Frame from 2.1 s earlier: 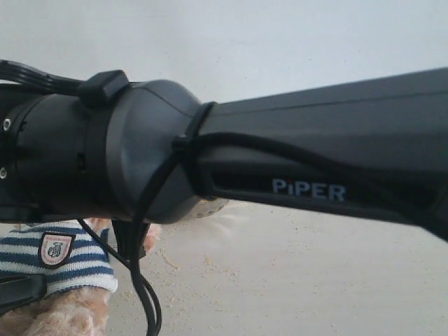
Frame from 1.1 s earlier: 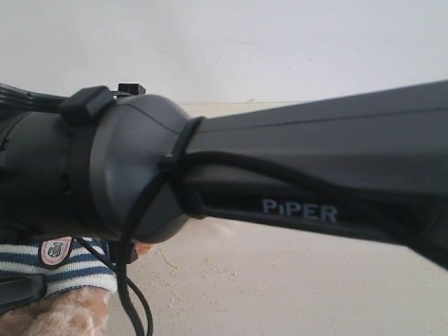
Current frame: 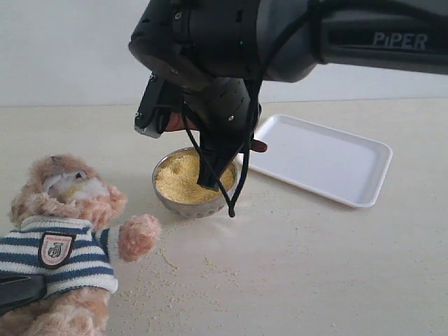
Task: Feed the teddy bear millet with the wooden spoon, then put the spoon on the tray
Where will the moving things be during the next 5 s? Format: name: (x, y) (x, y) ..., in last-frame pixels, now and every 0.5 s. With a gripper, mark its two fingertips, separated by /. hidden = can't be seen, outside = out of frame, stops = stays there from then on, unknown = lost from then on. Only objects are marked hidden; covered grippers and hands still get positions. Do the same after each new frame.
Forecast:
wooden spoon: (204, 133) (237, 146) (235, 150) (233, 155) (231, 159) (231, 164) (231, 169) (236, 165) (244, 164) hidden hidden
robot's right gripper: (242, 154)/(246, 141) (272, 163)/(275, 151) (279, 178)/(281, 166) (275, 178)/(276, 167) (266, 171)/(267, 160) (269, 180)/(269, 169) (268, 178)/(269, 167) (274, 166)/(273, 155) (282, 163)/(281, 153) (267, 159)/(265, 148) (264, 154)/(261, 144)

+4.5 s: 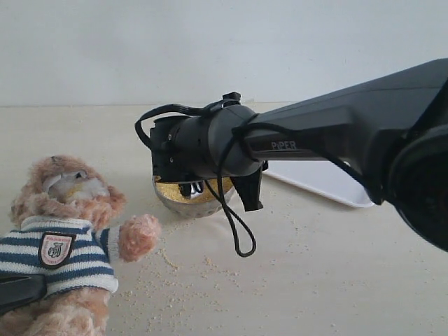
wooden spoon: hidden hidden hidden hidden hidden hidden hidden (294, 165) (295, 195) (291, 212) (313, 186)
robot's right gripper: (267, 159)/(265, 148) (264, 154)/(261, 144) (268, 158)/(265, 148) (266, 165)/(264, 155) (262, 148)/(259, 138) (268, 140)/(264, 131) (290, 183)/(295, 173) (303, 208)/(314, 203) (303, 238)/(313, 233) (302, 243)/(311, 239) (318, 185)/(319, 184)

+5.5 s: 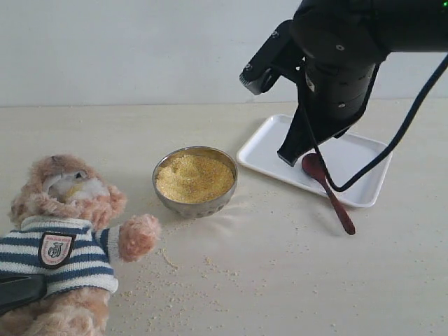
wooden spoon: (327, 192) (327, 192) (327, 192) (327, 192) (318, 192) (299, 144) (280, 126) hidden hidden hidden hidden
robot's right gripper: (330, 131)/(332, 130) (331, 203)/(357, 190) (322, 227)/(352, 211) (327, 229)/(358, 217) (332, 229)/(343, 224) (356, 174)/(364, 162) (333, 127)/(336, 111) (307, 139)/(306, 124) (289, 161)/(285, 148) (265, 168)/(262, 155) (259, 187)/(259, 174)

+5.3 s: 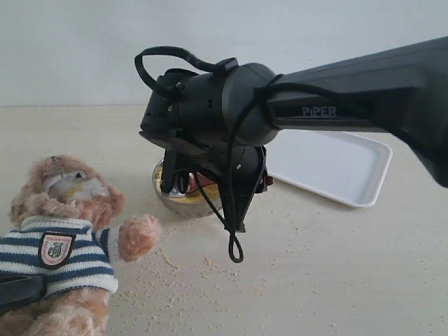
wooden spoon: (221, 181) (225, 176) (209, 159) (160, 151) (115, 162) (114, 167) (117, 180) (116, 185) hidden hidden hidden
robot's right gripper: (262, 191)/(262, 179) (271, 196)/(274, 184) (264, 179)/(268, 167) (199, 168)/(203, 154) (174, 179)/(179, 163) (177, 193)/(181, 177) (181, 186)/(183, 170) (176, 190)/(175, 174) (172, 170)/(170, 153) (185, 168)/(181, 152) (170, 168)/(165, 152)

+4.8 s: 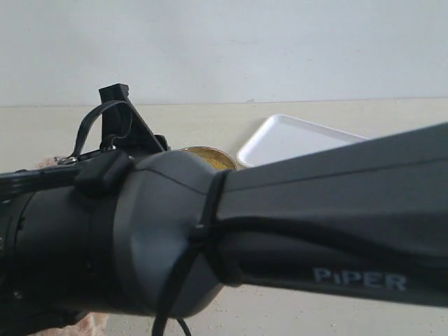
wooden spoon: hidden (122, 171) hidden (270, 122) (312, 144) (312, 149) (310, 160) stops
robot's right gripper: (171, 170)/(167, 154) (181, 172)/(176, 156) (205, 157)/(205, 139) (315, 157)/(324, 145) (334, 180)/(345, 175) (324, 179)/(335, 176) (317, 173)/(339, 167) (365, 155)/(367, 154) outside outside outside

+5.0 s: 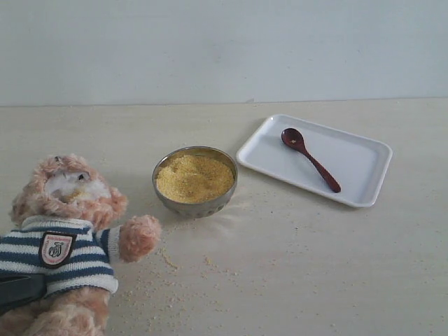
teddy bear in striped sweater: (64, 255) (64, 255) (59, 238) (56, 242) (62, 246) (88, 245) (106, 241) stops
robot's left gripper: (70, 273)/(79, 266) (70, 273)/(79, 266) (68, 252)/(77, 245) (50, 239)/(60, 230) (84, 247)/(92, 238) (97, 243)/(109, 214) (68, 210)/(74, 187) (47, 161)/(48, 159) (38, 144)/(38, 143) outside/(2, 173) outside

